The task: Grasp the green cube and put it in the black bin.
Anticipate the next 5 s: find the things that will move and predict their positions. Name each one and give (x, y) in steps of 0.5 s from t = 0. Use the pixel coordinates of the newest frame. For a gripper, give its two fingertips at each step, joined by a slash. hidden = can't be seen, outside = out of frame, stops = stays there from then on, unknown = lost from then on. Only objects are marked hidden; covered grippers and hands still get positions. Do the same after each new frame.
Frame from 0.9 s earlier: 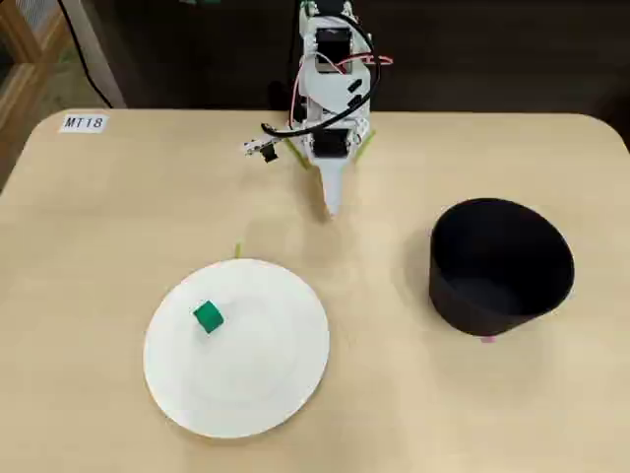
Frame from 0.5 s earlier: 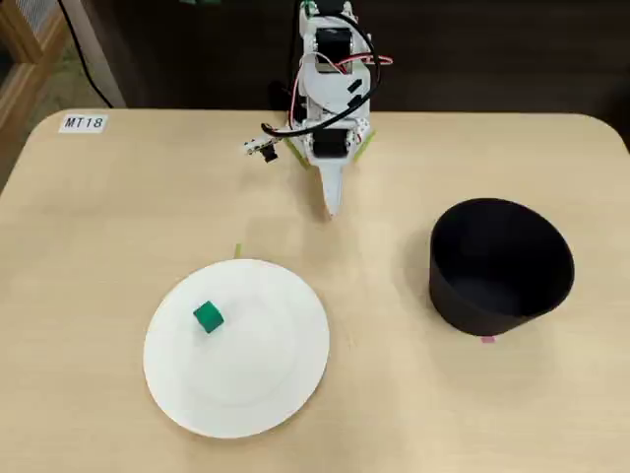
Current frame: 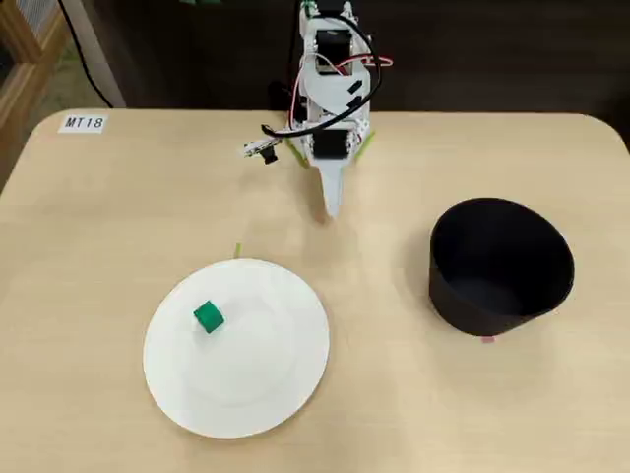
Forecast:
green cube: (209, 316) (209, 316) (209, 316) (209, 316) (209, 316) (209, 316) (207, 316) (206, 316) (210, 319) (326, 256) (538, 202)
white robot gripper: (333, 217)/(332, 210) (337, 174)/(336, 168) (277, 218)/(280, 210) (241, 256)/(252, 241) (222, 289)/(243, 263) (203, 322)/(233, 285) (197, 334)/(228, 299) (200, 330)/(218, 307) (202, 328)/(218, 309) (325, 267)/(326, 245) (557, 211)/(529, 194)

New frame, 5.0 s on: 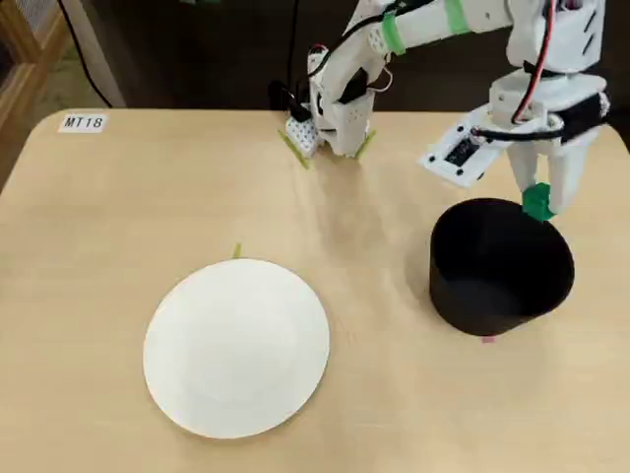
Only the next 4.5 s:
green cube: (538, 202) (494, 216) (484, 218) (462, 270) (471, 275) stops
white robot gripper: (557, 211)/(529, 194) (507, 227)/(485, 206) (496, 230)/(476, 208) (521, 245)/(479, 209) (336, 189)/(335, 181) (334, 193)/(333, 185) (331, 201)/(330, 194) (328, 208)/(328, 201) stops

